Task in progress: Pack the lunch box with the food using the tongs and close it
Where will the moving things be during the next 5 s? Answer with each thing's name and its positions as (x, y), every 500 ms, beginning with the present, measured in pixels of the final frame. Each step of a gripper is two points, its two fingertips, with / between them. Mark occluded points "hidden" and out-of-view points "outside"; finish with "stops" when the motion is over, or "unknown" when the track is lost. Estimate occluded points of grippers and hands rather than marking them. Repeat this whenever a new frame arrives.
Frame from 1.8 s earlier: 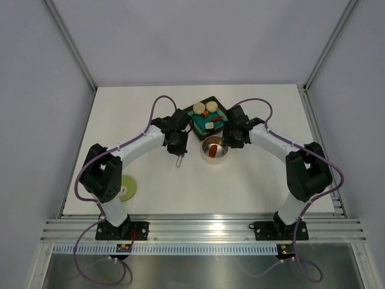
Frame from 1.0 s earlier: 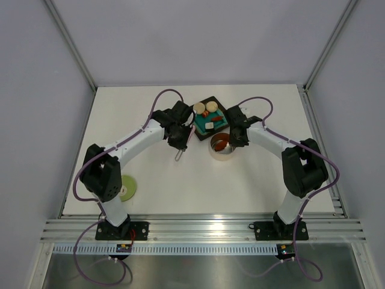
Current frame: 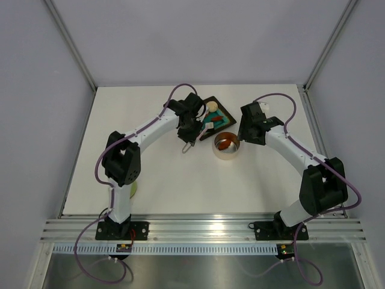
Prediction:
pink-tipped metal tongs: (194, 138) (197, 137) (199, 136) (201, 135) (202, 134) (202, 134) (200, 130) (202, 133) (215, 142) (217, 146) (219, 150)
black and white sushi roll: (209, 126) (209, 126) (209, 126) (209, 126) (209, 126) (208, 125) (205, 123) (209, 125) (225, 135) (227, 140) (229, 145)
robot's left gripper: (190, 143)/(193, 145) (191, 142)/(196, 144) (193, 142)/(199, 144) (195, 141)/(201, 143) (196, 140)/(203, 141) (197, 139)/(202, 139) (194, 136)/(200, 136) (192, 134)/(198, 136) (208, 145)/(213, 147) (211, 152)/(216, 154) (211, 152)/(216, 154)
robot's right gripper: (243, 138)/(256, 141) (247, 142)/(260, 145) (247, 143)/(261, 146) (247, 143)/(261, 146) (247, 143)/(261, 146) (247, 143)/(261, 146) (247, 144)/(261, 146) (247, 143)/(261, 147) (250, 141)/(264, 145) (258, 141)/(272, 146) (258, 142)/(272, 147)

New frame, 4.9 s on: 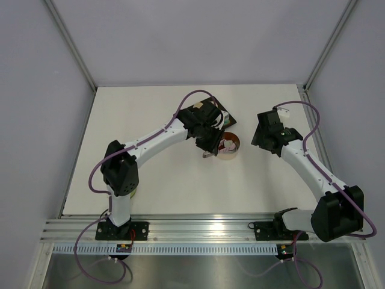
pink-tipped metal tongs: (219, 150) (219, 150) (220, 150) (212, 137) (204, 123) (194, 123) (193, 123) (195, 123) (199, 123) (200, 124) (201, 128)
robot's left gripper: (211, 152)/(216, 154) (211, 152)/(218, 155) (213, 150)/(218, 153) (217, 141)/(221, 142) (202, 125)/(206, 126) (191, 123)/(195, 123) (190, 126)/(194, 126) (190, 128)/(195, 129) (194, 129)/(199, 130) (196, 131)/(200, 131) (196, 134)/(200, 134)

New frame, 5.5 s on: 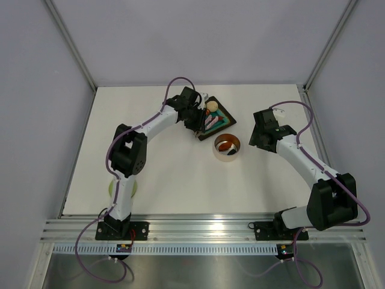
pink-tipped metal tongs: (205, 126) (207, 125) (208, 125) (211, 127) (211, 128) (209, 127) (205, 127) (205, 137) (214, 148) stops
small red sausage: (218, 119) (218, 120) (219, 120) (220, 119) (220, 119) (218, 119) (214, 117) (216, 125) (226, 137) (225, 143) (226, 150)
robot's left gripper: (200, 131)/(204, 132) (200, 130)/(205, 131) (200, 131)/(206, 132) (206, 133)/(210, 134) (206, 135)/(210, 136) (204, 134)/(207, 134) (199, 133)/(202, 134) (201, 142)/(205, 143) (208, 153)/(211, 155) stops

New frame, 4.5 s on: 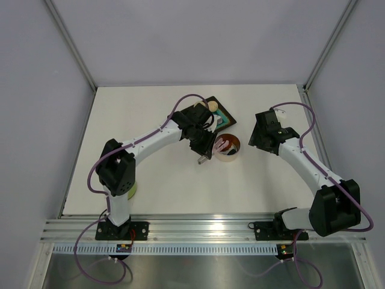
pink-tipped metal tongs: (213, 151) (213, 151) (206, 139) (184, 115) (185, 118) (189, 121) (190, 120) (190, 120) (190, 117) (190, 117) (186, 117)
small red sausage: (225, 143) (226, 150) stops
robot's left gripper: (206, 156)/(211, 158) (208, 155)/(211, 156) (202, 144)/(203, 144) (183, 121)/(184, 121) (182, 123)/(186, 122) (185, 126)/(189, 125) (187, 125)/(190, 124) (186, 126)/(190, 125) (185, 123)/(189, 122) (188, 121)/(189, 121) (184, 123)/(184, 123)

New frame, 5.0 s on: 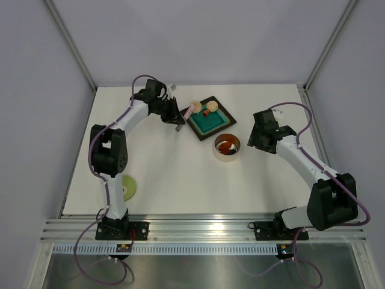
pink-tipped metal tongs: (185, 117) (200, 135) (210, 150) (214, 154) (214, 152) (216, 149) (220, 142) (219, 143) (211, 144) (210, 145) (211, 149)
round cream bun: (196, 107) (215, 124) (228, 141) (230, 147) (229, 143) (228, 140) (228, 141) (226, 141) (222, 143) stops
robot's left gripper: (183, 123)/(184, 123) (196, 141)/(197, 142) (207, 155)/(207, 156) (209, 159)/(212, 160) (209, 157)/(214, 158) (212, 154)/(212, 154) (219, 144)/(220, 144) (215, 149)/(215, 149) (206, 150)/(206, 150) (206, 148)/(207, 148) (208, 154)/(208, 154)

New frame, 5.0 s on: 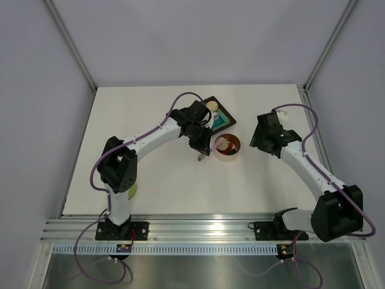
pink-tipped metal tongs: (211, 149) (212, 144) (203, 126) (193, 121) (195, 125) (196, 126) (200, 122) (200, 123) (195, 122) (208, 132) (221, 146)
small red-orange striped food piece: hidden hidden (206, 113) (206, 113) (206, 113) (206, 113) (206, 113) (206, 112) (201, 111) (217, 121) (231, 137)
robot's left gripper: (208, 154)/(208, 154) (208, 150)/(209, 150) (201, 132)/(202, 133) (191, 126)/(191, 127) (191, 130)/(194, 131) (191, 132)/(196, 133) (194, 128)/(200, 129) (196, 129)/(200, 130) (191, 129)/(194, 130) (206, 140)/(209, 141) (216, 151)/(219, 153)

